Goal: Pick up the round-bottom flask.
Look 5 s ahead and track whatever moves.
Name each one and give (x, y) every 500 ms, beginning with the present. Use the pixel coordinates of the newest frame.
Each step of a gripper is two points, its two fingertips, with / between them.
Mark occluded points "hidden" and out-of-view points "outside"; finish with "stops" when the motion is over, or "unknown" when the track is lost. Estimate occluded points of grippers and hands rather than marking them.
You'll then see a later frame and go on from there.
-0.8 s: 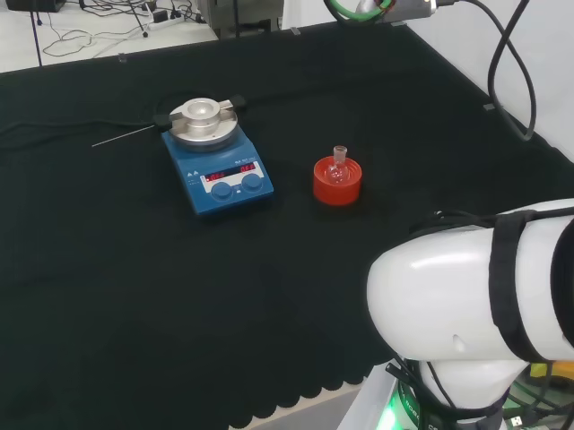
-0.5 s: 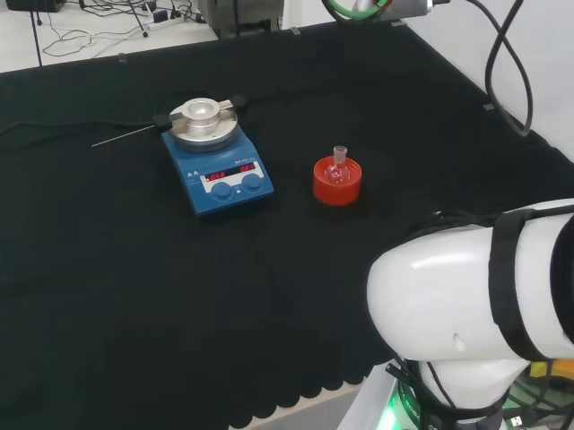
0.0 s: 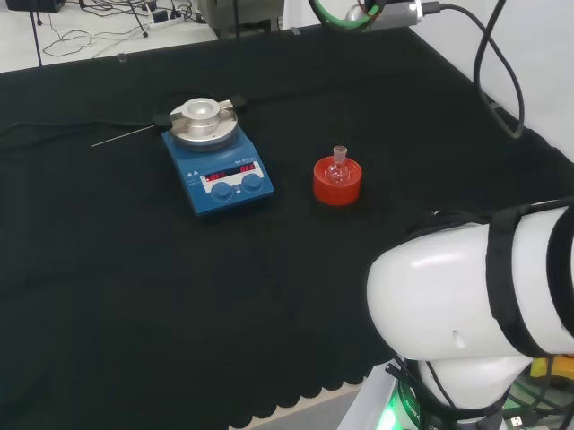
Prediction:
robot gripper: outside outside (318, 28)/(335, 3) (323, 53)/(340, 24) (328, 94)/(343, 63) (332, 124)/(346, 92) (336, 143)/(350, 111) (336, 157)/(349, 123) (334, 167)/(346, 131) stops

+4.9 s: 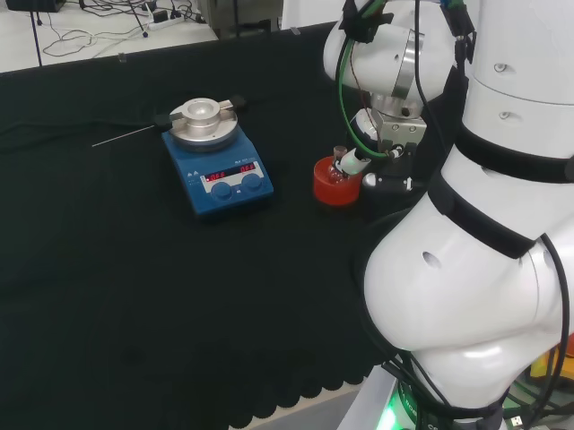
small glass round-bottom flask: (338, 168) (338, 168) (338, 168) (338, 168) (339, 168) (339, 168) (340, 168) (340, 168) (340, 165) (340, 157) (338, 150)
robot gripper: (334, 170)/(346, 133) (332, 168)/(344, 133) (330, 166)/(342, 132) (331, 165)/(343, 132) (334, 165)/(345, 132) (337, 162)/(348, 134) (337, 161)/(346, 142) (336, 161)/(343, 148) (336, 159)/(344, 147) (335, 152)/(343, 139) (333, 146)/(340, 133)

